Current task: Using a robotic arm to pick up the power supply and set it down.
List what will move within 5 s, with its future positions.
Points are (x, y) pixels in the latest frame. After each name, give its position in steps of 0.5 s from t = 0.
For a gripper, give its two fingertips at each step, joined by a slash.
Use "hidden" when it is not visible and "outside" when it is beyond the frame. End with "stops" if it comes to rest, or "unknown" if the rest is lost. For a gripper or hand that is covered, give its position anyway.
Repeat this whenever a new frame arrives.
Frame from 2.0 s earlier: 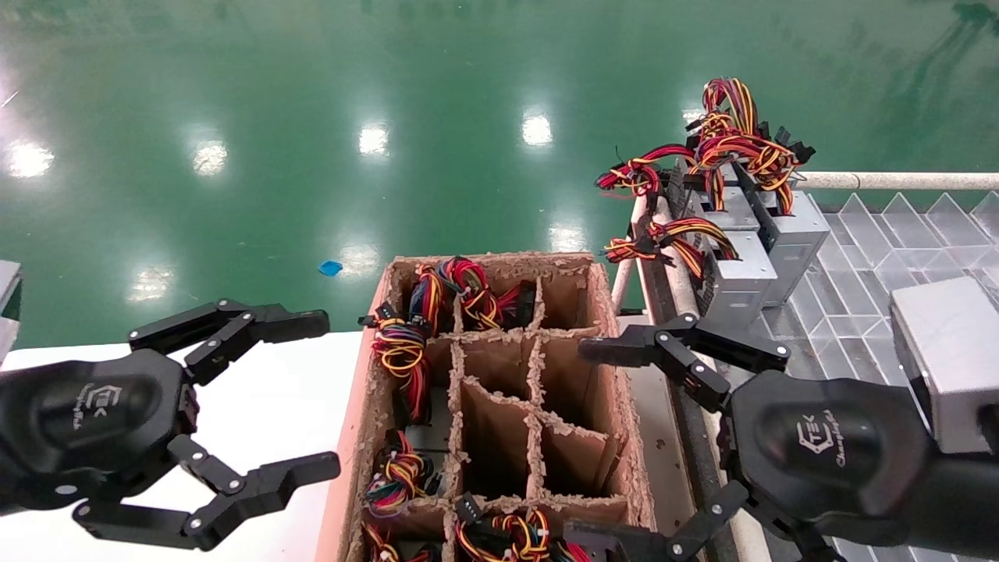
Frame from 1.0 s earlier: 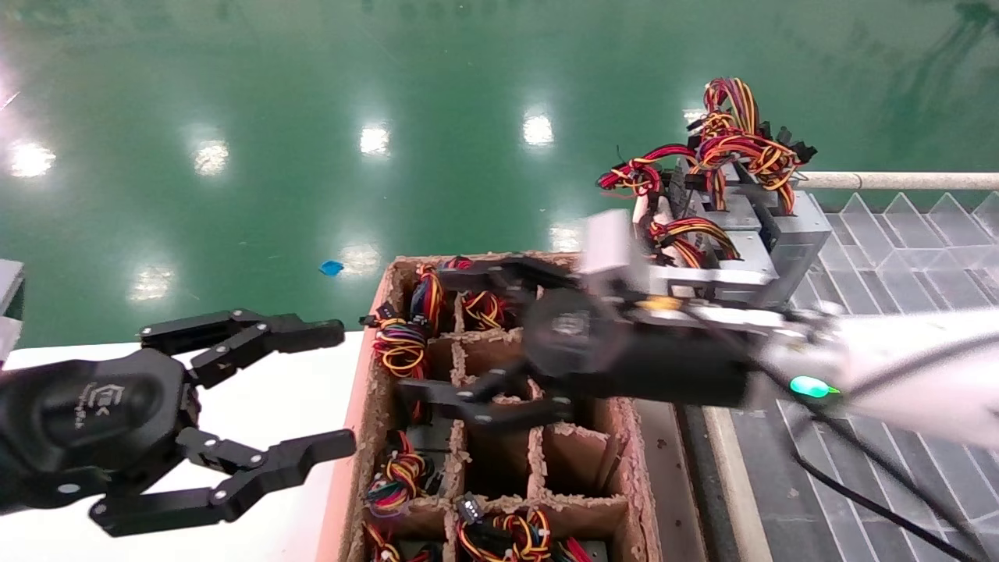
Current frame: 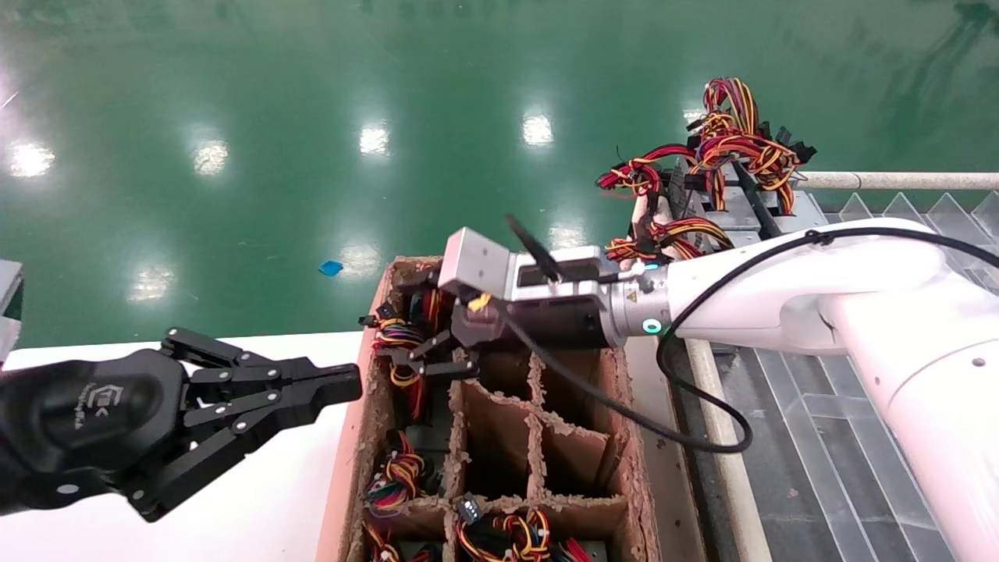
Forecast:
grey power supply with coloured cables: (417, 400) (417, 400) (421, 393) (481, 315) (556, 220) (721, 155) (918, 200) (855, 250) (855, 255) (849, 261) (833, 269)
robot's right gripper: (395, 355)/(409, 297) (406, 347)/(412, 317) (405, 326)/(406, 315) (408, 215)/(409, 205) outside outside outside (961, 101)/(969, 91) (955, 122)/(962, 114) (903, 137)/(909, 129) (835, 168)/(840, 161)

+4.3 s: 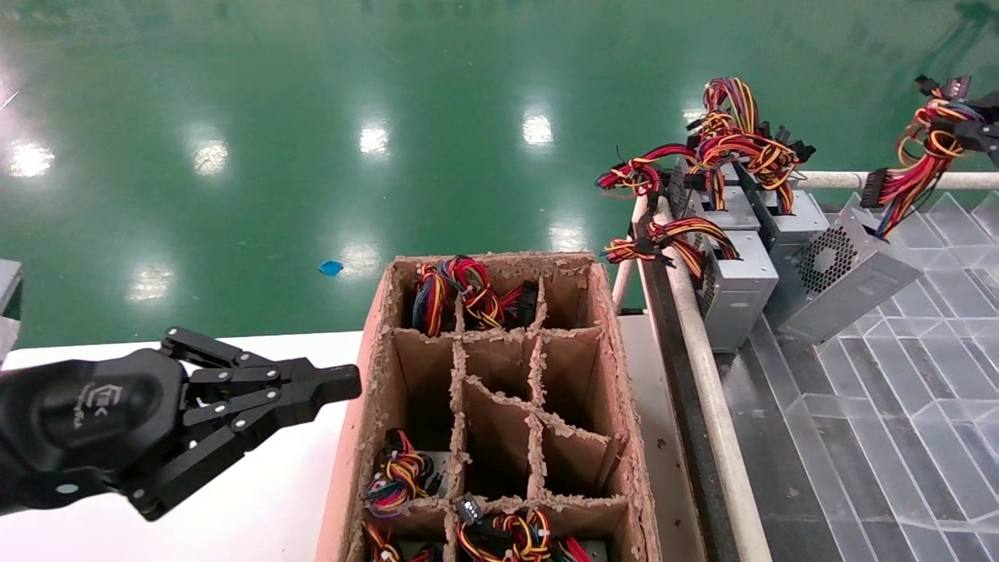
grey power supply with coloured cables: (855, 258) (839, 265) (823, 273) (807, 281) (796, 281) stops
robot's left gripper: (359, 380)/(358, 374) (359, 380)/(358, 374) (359, 380)/(358, 374) (359, 380)/(358, 374) (359, 380)/(358, 374) (359, 380)/(358, 373) (359, 388)/(357, 366) (354, 416)/(348, 344) (341, 446)/(333, 324) (334, 457)/(326, 318) (334, 458)/(326, 318)
robot's right gripper: (943, 127)/(950, 119) (847, 159)/(853, 151) (827, 171)/(833, 163) (800, 178)/(814, 157) (770, 156)/(803, 104) (708, 219)/(746, 146) (654, 297)/(685, 215) (615, 385)/(636, 286) (597, 492)/(606, 360) (596, 524)/(601, 379) (596, 516)/(602, 375)

